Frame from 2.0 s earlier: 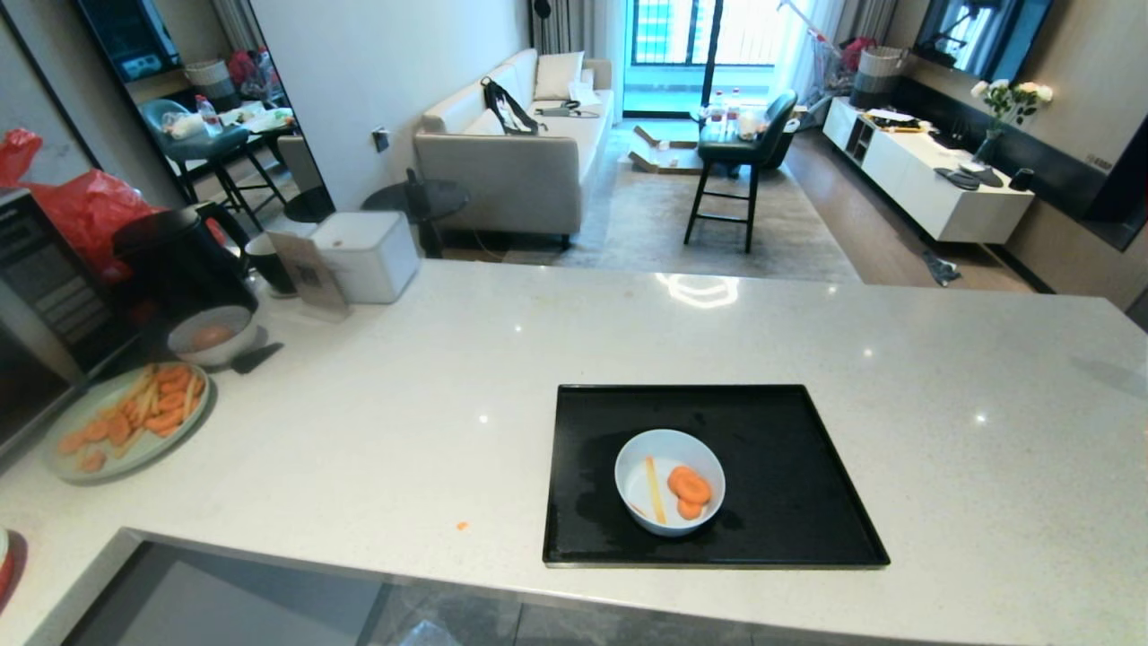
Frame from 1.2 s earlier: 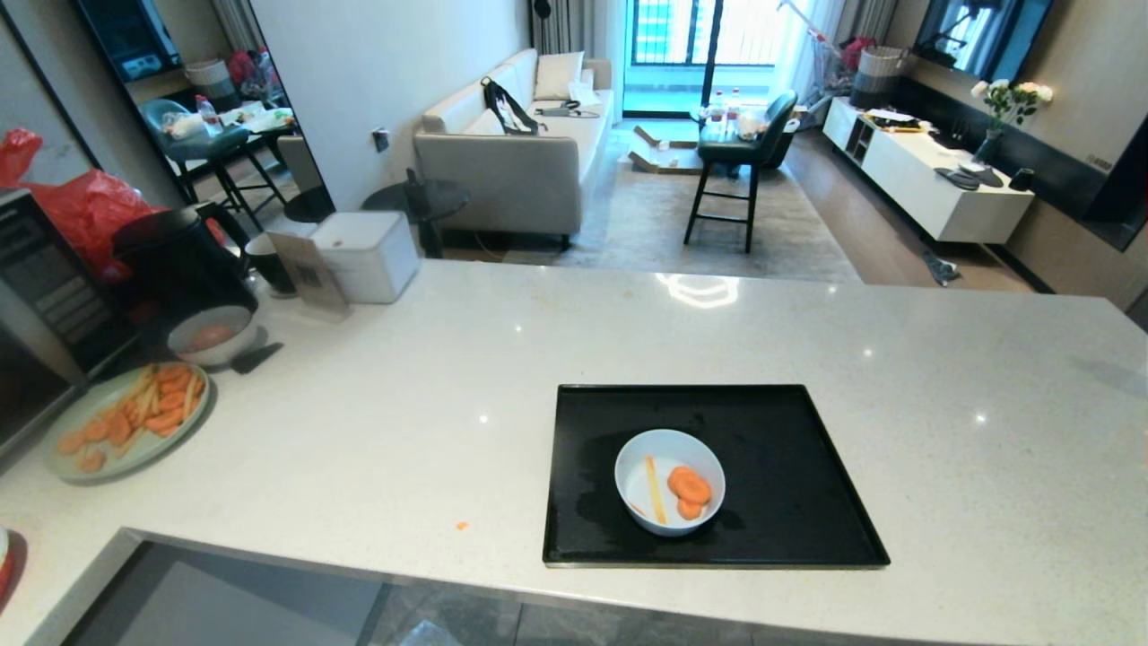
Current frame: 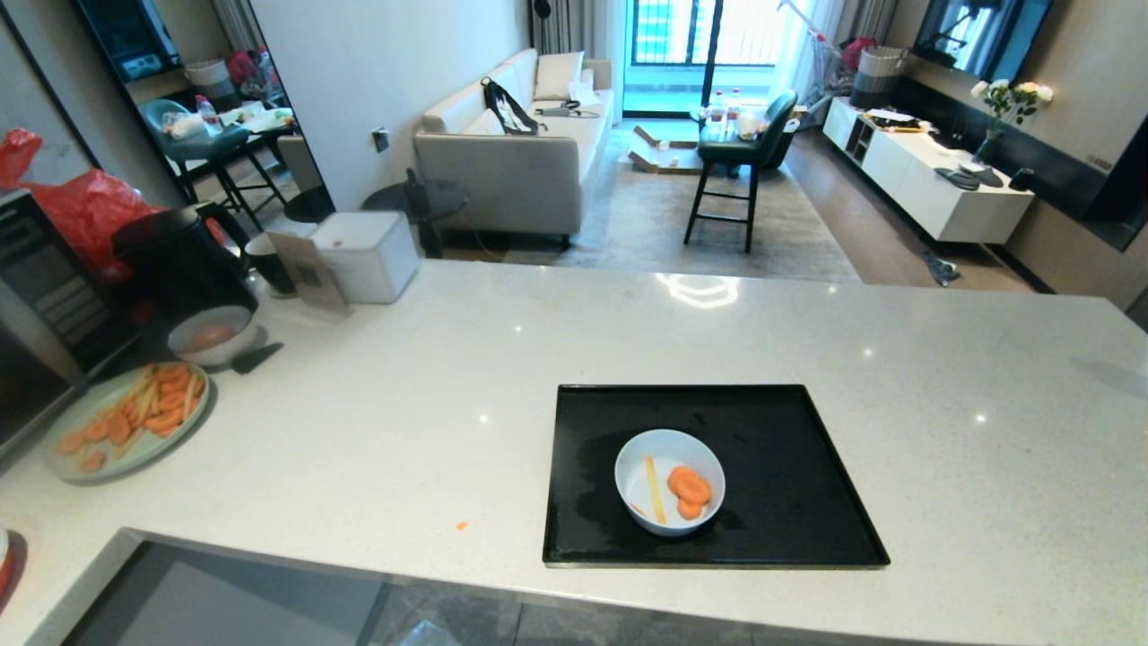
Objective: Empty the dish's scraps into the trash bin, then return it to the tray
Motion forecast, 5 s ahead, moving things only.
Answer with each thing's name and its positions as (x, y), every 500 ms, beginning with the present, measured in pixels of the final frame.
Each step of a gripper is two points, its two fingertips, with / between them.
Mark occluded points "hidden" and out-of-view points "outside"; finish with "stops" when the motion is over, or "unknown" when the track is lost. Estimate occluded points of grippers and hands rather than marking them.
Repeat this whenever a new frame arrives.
robot's left gripper: outside outside outside (13, 640)/(17, 641) (174, 485)/(176, 488) (425, 431)/(427, 433) (586, 380)/(588, 382) (612, 372)/(646, 412) (614, 363)/(662, 422) (589, 363)/(642, 424) (552, 380)/(614, 441)

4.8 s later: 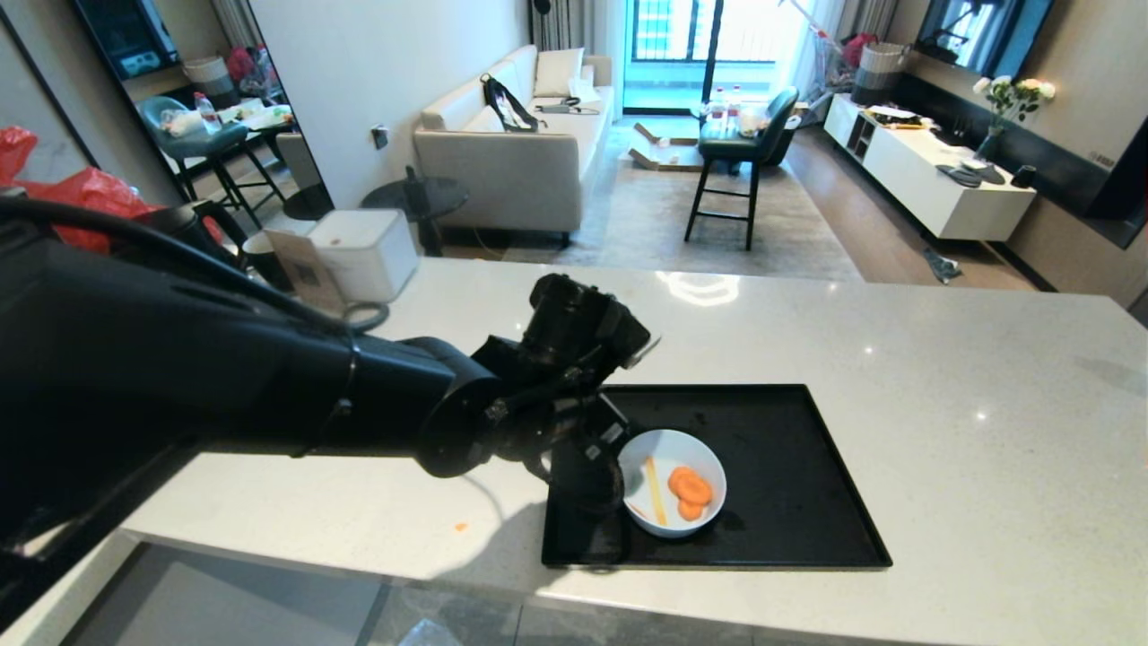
light blue bowl with food scraps: (669, 483) (669, 483) (669, 483) (669, 483) (669, 483) (669, 483) (669, 483) (667, 482) (656, 477) (642, 470) (626, 460)
robot's left gripper: (567, 367)/(625, 427) (556, 380)/(622, 440) (579, 398)/(643, 462) (595, 404)/(656, 465) (577, 420)/(636, 481) (570, 429)/(630, 487) (585, 426)/(647, 481) (584, 432)/(644, 486) (603, 450)/(622, 467) (602, 466)/(604, 467) (592, 461)/(594, 462)

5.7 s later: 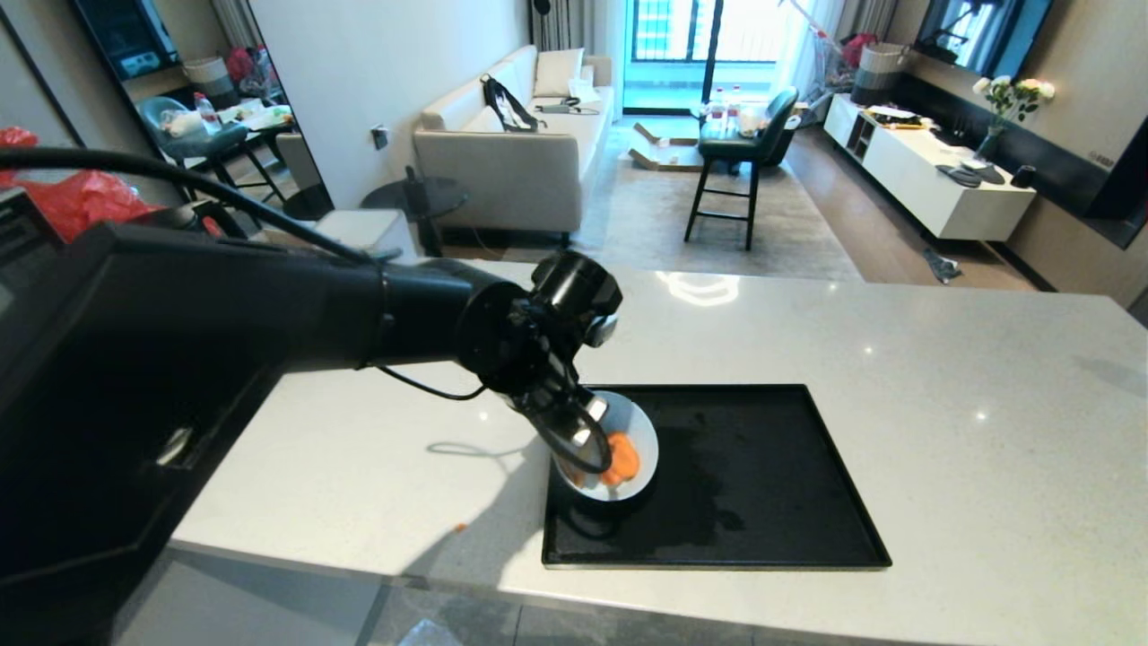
light blue bowl with food scraps: (605, 447) (579, 417) (485, 400) (306, 438) (157, 538) (128, 611) (133, 638) (143, 644) (148, 644) (156, 644) (174, 644)
robot's left gripper: (568, 417)/(570, 418) (544, 395)/(546, 395) (438, 381)/(440, 382) (256, 420)/(259, 420) (84, 523)/(88, 523) (46, 635)/(50, 634) outside outside outside outside outside

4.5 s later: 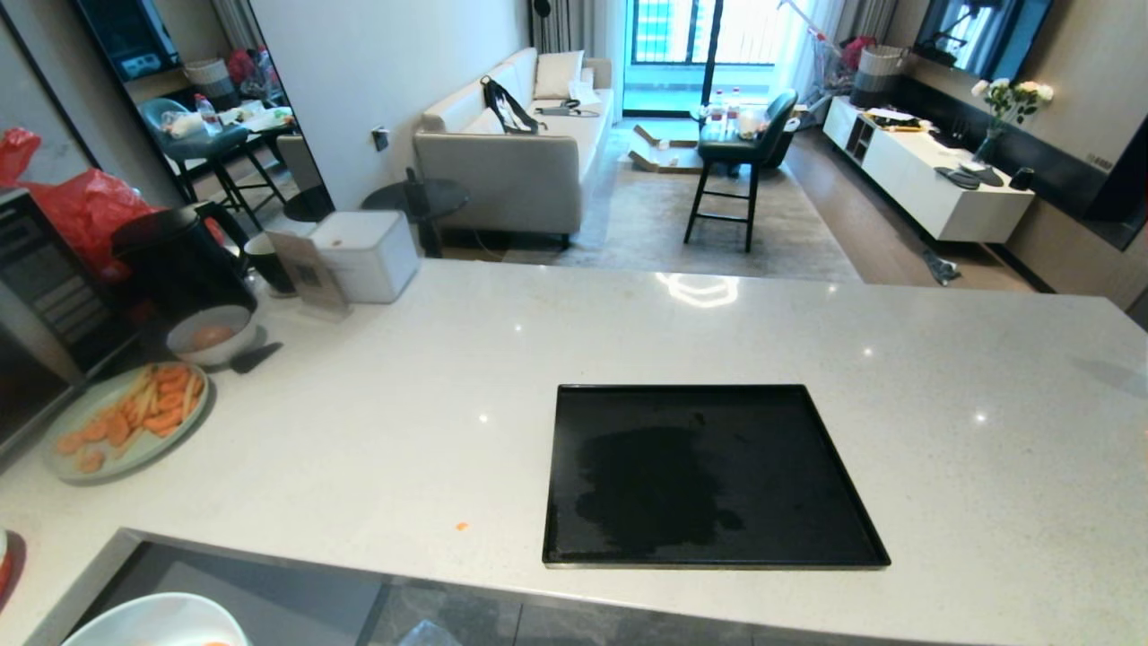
light blue bowl with food scraps: (154, 644) (173, 644) (187, 644) hidden hidden hidden hidden hidden hidden hidden hidden

